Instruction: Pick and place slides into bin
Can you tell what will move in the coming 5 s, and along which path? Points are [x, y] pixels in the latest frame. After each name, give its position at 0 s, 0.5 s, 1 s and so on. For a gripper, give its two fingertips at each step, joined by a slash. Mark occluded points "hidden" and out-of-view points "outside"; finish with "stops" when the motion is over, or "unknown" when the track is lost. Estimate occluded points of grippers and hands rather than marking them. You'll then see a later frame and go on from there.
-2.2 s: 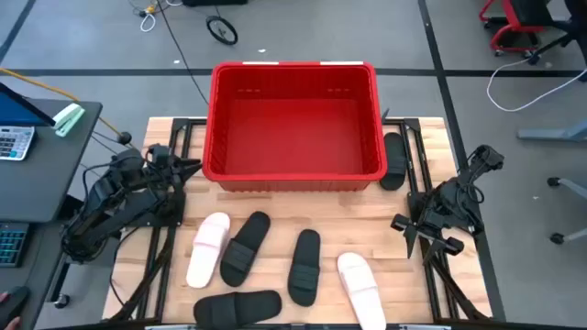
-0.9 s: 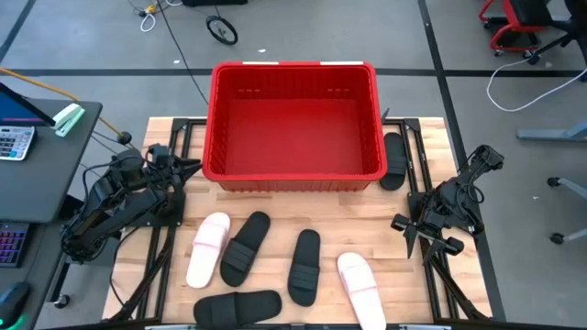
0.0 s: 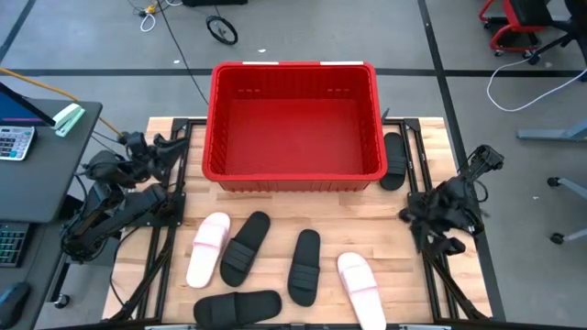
robot's left gripper: [189, 139]/[188, 142] [184, 135]/[182, 136] [168, 129]/[164, 131] [167, 133]/[162, 136] [135, 119]/[130, 126] [165, 112]/[161, 118] [197, 103]/[195, 107] [202, 103]/[199, 106] stops
robot's right gripper: [433, 261]/[422, 253] [431, 225]/[416, 214] [455, 219]/[436, 202] [356, 194]/[357, 178] [378, 220]/[383, 213] [393, 204]/[399, 195] [410, 166]/[415, 160] [412, 153]/[418, 146] [401, 169]/[410, 162] [409, 162]/[419, 155] [404, 148]/[415, 143]

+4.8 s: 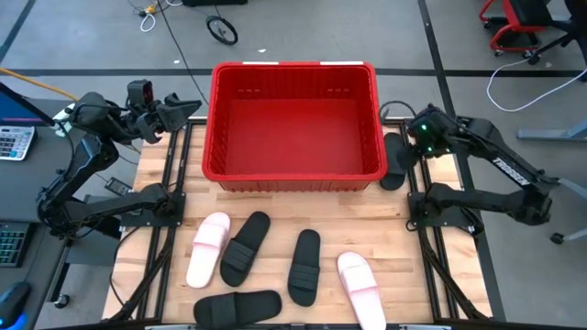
black slide sandal: [393, 161] [393, 161] [393, 161] [393, 161] [392, 164] [392, 170] [392, 175] [393, 177] [394, 176] [392, 189] [393, 192]
robot's right gripper: [402, 152]/[412, 146] [402, 150]/[412, 146] [396, 161]/[403, 157] [397, 158]/[407, 156] [387, 156]/[397, 156] [391, 173]/[400, 172] [383, 166]/[390, 162] [385, 176]/[393, 172] [386, 175]/[395, 171] [388, 184]/[397, 181] [391, 194]/[399, 191]

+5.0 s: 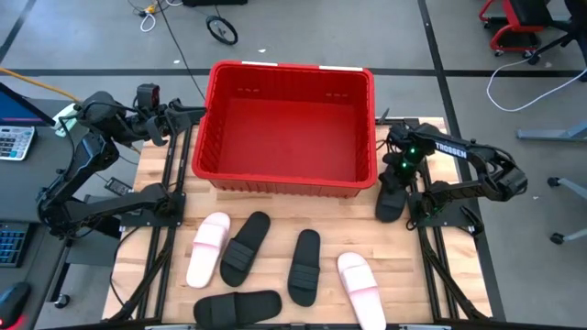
black slide sandal: [393, 192] [388, 197] [384, 200] [403, 184] [415, 145] [389, 90] [313, 99] [314, 119] [322, 126] stops
robot's left gripper: [208, 110]/[206, 112] [208, 110]/[206, 112] [208, 110]/[206, 112] [208, 110]/[206, 112] [208, 110]/[206, 112] [208, 107]/[207, 109] [210, 107]/[209, 109] [211, 109]/[210, 111] [214, 118]/[213, 120] stops
robot's right gripper: [391, 194]/[399, 191] [385, 198]/[391, 196] [385, 201]/[385, 201] [401, 189]/[401, 189] [411, 148]/[412, 148] [381, 94]/[381, 94] [304, 98]/[304, 98] [307, 112]/[307, 112] [316, 127]/[316, 127] [320, 117]/[321, 118] [317, 120]/[324, 121]

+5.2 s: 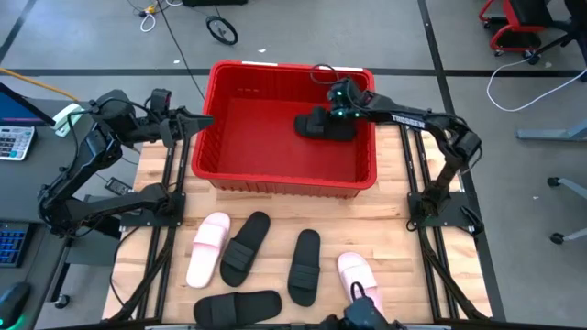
black slide sandal: [305, 268] [305, 268] [305, 268] [303, 266] [301, 263] [302, 265] [304, 275] [300, 278] [302, 206] [313, 100] [311, 92]
robot's left gripper: [215, 119]/[214, 121] [215, 119]/[214, 121] [215, 119]/[214, 121] [215, 120]/[214, 122] [216, 126]/[215, 127] [218, 133]/[216, 135] [218, 133]/[216, 135] [218, 133]/[216, 135] [217, 133]/[216, 135] [219, 126]/[218, 128] [221, 126]/[220, 128]
robot's right gripper: [313, 119]/[320, 119] [324, 166]/[323, 163] [323, 260]/[320, 249] [306, 280]/[305, 270] [298, 268]/[299, 258] [299, 268]/[301, 259] [301, 290]/[302, 284] [305, 297]/[305, 296] [290, 217]/[290, 217] [302, 86]/[302, 86] [297, 89]/[297, 89]

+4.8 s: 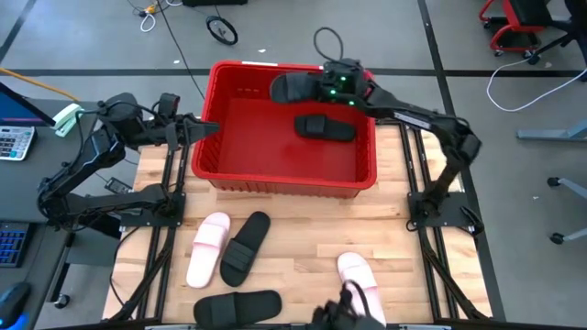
black slide sandal: [307, 88] [316, 98] [326, 105] [317, 118] [317, 111] [320, 107] [324, 114] stops
robot's left gripper: [221, 126]/[220, 128] [221, 126]/[220, 128] [221, 126]/[220, 128] [221, 127]/[220, 128] [222, 130]/[221, 132] [223, 137]/[221, 139] stops
robot's right gripper: [297, 85]/[297, 85] [305, 94]/[306, 94] [317, 97]/[318, 97] [304, 114]/[304, 114] [302, 110]/[302, 110] [307, 105]/[307, 105] [310, 112]/[315, 112] [317, 111]/[327, 112] [319, 114]/[327, 114] [316, 127]/[320, 127] [314, 127]/[323, 127]

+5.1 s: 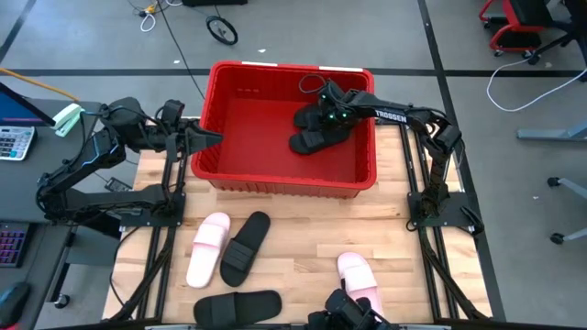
robot's left gripper: [223, 138]/[222, 140] [223, 137]/[222, 140] [223, 138]/[222, 140] [223, 138]/[222, 140] [223, 137]/[222, 140] [223, 137]/[221, 140] [223, 138]/[221, 140] [223, 138]/[221, 140] [221, 169]/[219, 171] [226, 193]/[226, 195] [236, 233]/[234, 238]
robot's right gripper: [313, 127]/[322, 127] [312, 133]/[321, 133] [310, 138]/[316, 137] [314, 140]/[314, 140] [320, 132]/[320, 132] [315, 132]/[324, 134] [316, 136]/[326, 136] [311, 121]/[319, 119] [277, 138]/[279, 133] [286, 215]/[286, 207] [322, 227]/[326, 220]

